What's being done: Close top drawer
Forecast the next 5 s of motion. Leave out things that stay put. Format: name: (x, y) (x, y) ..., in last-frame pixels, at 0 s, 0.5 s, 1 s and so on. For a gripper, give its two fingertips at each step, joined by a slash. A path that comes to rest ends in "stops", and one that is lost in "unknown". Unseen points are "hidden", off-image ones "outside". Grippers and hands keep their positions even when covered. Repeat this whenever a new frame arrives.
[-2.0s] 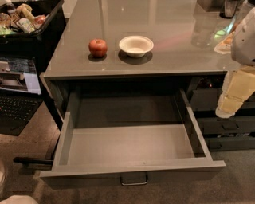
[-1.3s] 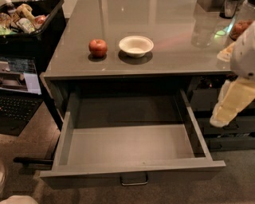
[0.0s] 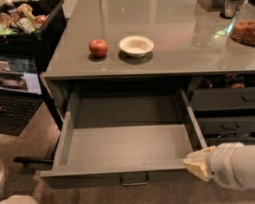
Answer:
gray drawer with metal handle: (131, 136) (131, 136) (131, 136) (131, 134) (131, 131) (130, 128) (129, 125) (130, 121) (129, 116) (129, 112) (129, 109)
robot gripper: (188, 156)/(184, 161) (184, 165)/(181, 169) (183, 172)/(180, 175) (180, 171)/(177, 174) (178, 167)/(176, 170) (177, 163)/(174, 166) (176, 159)/(173, 161) (175, 153)/(172, 155) (172, 144)/(169, 146) (167, 132)/(164, 134) (163, 121)/(160, 123)

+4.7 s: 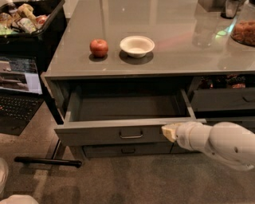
gray drawer with metal handle: (129, 111) (129, 108) (129, 106) (128, 105) (128, 104) (128, 104) (128, 104) (128, 104) (128, 104) (128, 104) (128, 102)
robot gripper: (165, 126)/(162, 128) (162, 118)/(159, 120) (160, 113)/(158, 115) (158, 111)/(156, 113) (152, 105)/(150, 107) (150, 104)/(147, 106) (154, 110)/(151, 112) (160, 118)/(157, 120) (156, 123)/(153, 125) (152, 119)/(150, 121) (151, 115)/(148, 117)

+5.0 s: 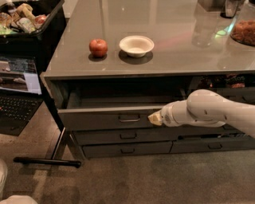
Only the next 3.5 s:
gray drawer with metal handle: (128, 102) (128, 100) (127, 98) (127, 98) (127, 97) (127, 95) (127, 93) (127, 92)
robot gripper: (151, 115)/(148, 117) (149, 112)/(147, 114) (147, 108)/(145, 110) (146, 108)/(144, 110) (146, 106)/(143, 108) (145, 104)/(142, 106) (143, 101)/(141, 103) (141, 100)/(139, 102)

